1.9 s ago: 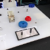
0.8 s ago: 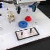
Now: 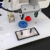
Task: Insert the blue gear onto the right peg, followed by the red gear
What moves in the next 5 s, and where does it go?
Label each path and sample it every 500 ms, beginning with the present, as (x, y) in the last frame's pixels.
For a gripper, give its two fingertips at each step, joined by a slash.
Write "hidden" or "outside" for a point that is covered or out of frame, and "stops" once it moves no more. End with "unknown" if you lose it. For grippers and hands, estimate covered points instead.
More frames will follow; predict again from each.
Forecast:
blue gear: (23, 24) (23, 24) (23, 24) (23, 24) (23, 24) (23, 24) (23, 24) (24, 23) (25, 22) (26, 22) (27, 23)
robot gripper: (22, 20)/(36, 17) (17, 21)/(32, 19) (16, 24)/(31, 22) (16, 26)/(30, 24) (16, 26)/(30, 24) (16, 27)/(29, 24) (17, 27)/(29, 25) (18, 26)/(30, 24) (19, 25)/(31, 23) (20, 25)/(32, 23) (21, 26)/(33, 24)

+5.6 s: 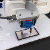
blue gear: (28, 25) (28, 25) (31, 25) (32, 26) (32, 29) (31, 32) (31, 32) (31, 32) stops
robot gripper: (22, 27)/(34, 25) (22, 28)/(34, 26) (25, 28)/(37, 25) (26, 29)/(38, 27) (26, 32)/(38, 29) (26, 34)/(37, 32) (25, 34)/(37, 32) (25, 31)/(40, 27) (26, 24)/(41, 21) (24, 18)/(38, 16) (23, 18)/(35, 16)

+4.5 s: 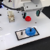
red gear: (28, 19) (28, 19) (28, 19) (28, 19) (28, 19) (29, 18) (30, 16) (31, 15) (31, 17) (32, 21) (32, 25)
robot gripper: (24, 18)/(38, 16) (23, 18)/(35, 16) (22, 20)/(35, 18) (22, 22)/(34, 19) (23, 22)/(34, 20) (25, 21)/(32, 20) (26, 19)/(33, 18) (27, 18)/(35, 17) (27, 20)/(36, 19) (27, 24)/(36, 23) (28, 28)/(37, 26)

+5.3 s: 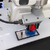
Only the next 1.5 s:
red gear: (32, 27) (32, 28) (32, 29) (32, 30)
robot gripper: (28, 31)/(37, 29) (28, 31)/(37, 30) (27, 32)/(36, 30) (27, 33)/(36, 31)

